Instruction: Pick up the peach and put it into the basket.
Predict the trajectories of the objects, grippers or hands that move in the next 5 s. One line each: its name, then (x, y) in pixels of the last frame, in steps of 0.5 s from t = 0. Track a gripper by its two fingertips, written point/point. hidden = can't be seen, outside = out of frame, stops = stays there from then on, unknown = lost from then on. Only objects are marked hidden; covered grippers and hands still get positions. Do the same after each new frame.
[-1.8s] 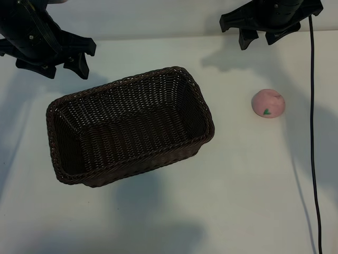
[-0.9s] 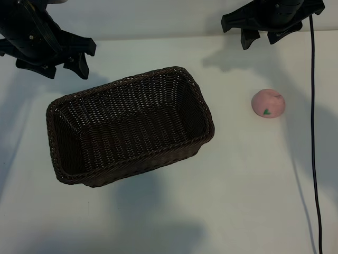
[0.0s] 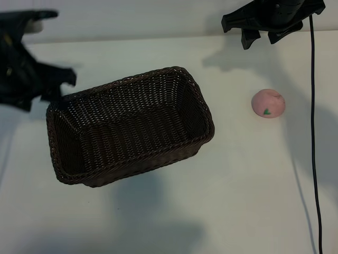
dark brown wicker basket: (130, 126) (130, 126) (130, 126) (130, 128) (131, 130) (134, 126) (138, 121) (141, 113) (148, 100) (154, 98) (155, 102)
robot's left gripper: (32, 104)/(60, 103) (35, 124)/(61, 117) (55, 149)/(79, 141) (64, 151)/(84, 144) (66, 150)/(83, 144) (72, 139)/(88, 133) (77, 126)/(90, 120) (78, 97)/(91, 91) (81, 85)/(92, 79) (99, 95)/(109, 88) (100, 99)/(110, 92)

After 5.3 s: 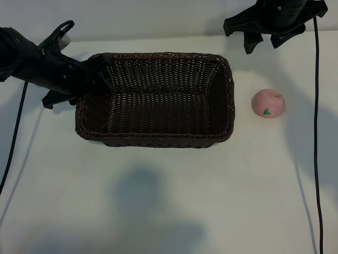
dark brown wicker basket: (155, 99) (157, 102) (158, 104) stops
robot's left gripper: (100, 98)/(110, 91) (102, 101)/(112, 95) (95, 99)/(116, 85) (78, 92)/(101, 81) (32, 81)/(61, 78) (30, 85)/(59, 82) (50, 82)/(77, 77) (50, 81)/(77, 75) (56, 74)/(82, 67) stops
robot's right gripper: (248, 49)/(272, 45) (248, 49)/(272, 45) (248, 49)/(272, 45) (249, 50)/(272, 45) (249, 51)/(273, 46) (249, 50)/(273, 46) (250, 53)/(274, 49) (258, 50)/(283, 45) (263, 53)/(287, 48) (276, 58)/(299, 55) (266, 81)/(288, 79)

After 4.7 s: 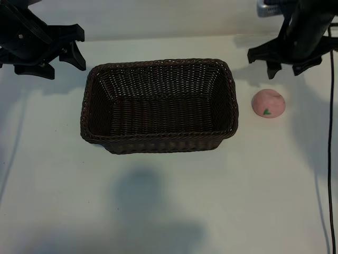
pink peach: (268, 103) (268, 103) (265, 106) (273, 81) (274, 62) (251, 64) (218, 80) (185, 97) (186, 104) (189, 111) (192, 112)
robot's right gripper: (271, 75)/(294, 72) (264, 87)/(285, 85) (266, 103)/(271, 102) (271, 84)/(273, 84) (281, 54)/(283, 54) (248, 57)/(250, 57) (193, 71)/(195, 70) (180, 88)/(182, 88) (181, 108)/(183, 108) (166, 94)/(191, 86) (173, 64)/(199, 56)

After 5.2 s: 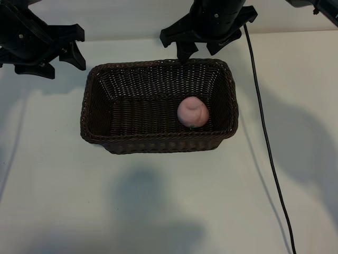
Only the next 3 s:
robot's right gripper: (181, 60)/(206, 52) (193, 63)/(218, 55) (191, 74)/(216, 66) (202, 68)/(227, 61) (207, 65)/(232, 59) stops

